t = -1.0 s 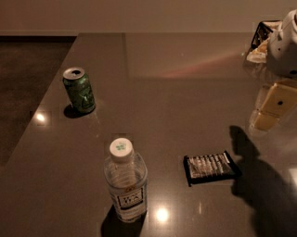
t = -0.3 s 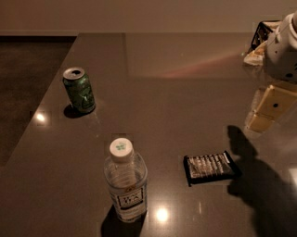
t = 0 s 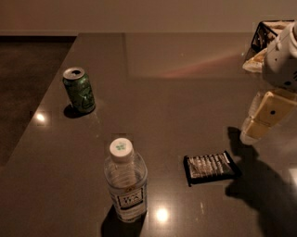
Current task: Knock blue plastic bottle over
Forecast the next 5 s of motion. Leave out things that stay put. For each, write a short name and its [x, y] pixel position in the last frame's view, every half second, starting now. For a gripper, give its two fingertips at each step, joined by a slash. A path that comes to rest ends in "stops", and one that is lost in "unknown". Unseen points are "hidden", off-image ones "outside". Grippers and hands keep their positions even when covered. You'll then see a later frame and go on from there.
clear plastic bottle with white cap: [127, 183] [127, 183] [127, 183] [127, 183] [127, 183] [127, 183] [127, 183] [127, 183] [127, 183] [123, 180] [138, 159]
robot gripper: [243, 66]/[245, 142] [234, 82]/[236, 158] [214, 93]/[224, 172] [209, 97]/[223, 183] [204, 100]/[221, 193] [179, 107]/[193, 205] [154, 113]/[164, 217] [132, 121]/[137, 224] [116, 135]/[114, 222] [106, 149]/[103, 204] [122, 131]/[119, 178]

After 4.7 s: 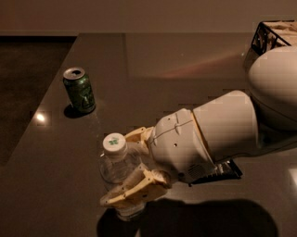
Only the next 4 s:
clear plastic bottle with white cap: [123, 180] [145, 148] [159, 128] [169, 112] [180, 96] [182, 103] [184, 109] [182, 111] [178, 116]
robot gripper: [105, 149]/[102, 203] [131, 123]/[128, 166] [145, 106]/[145, 143] [155, 94]/[159, 126] [164, 82]/[172, 110] [163, 91]/[172, 118] [162, 100]/[173, 127] [160, 96]/[174, 130] [155, 83]/[181, 138]

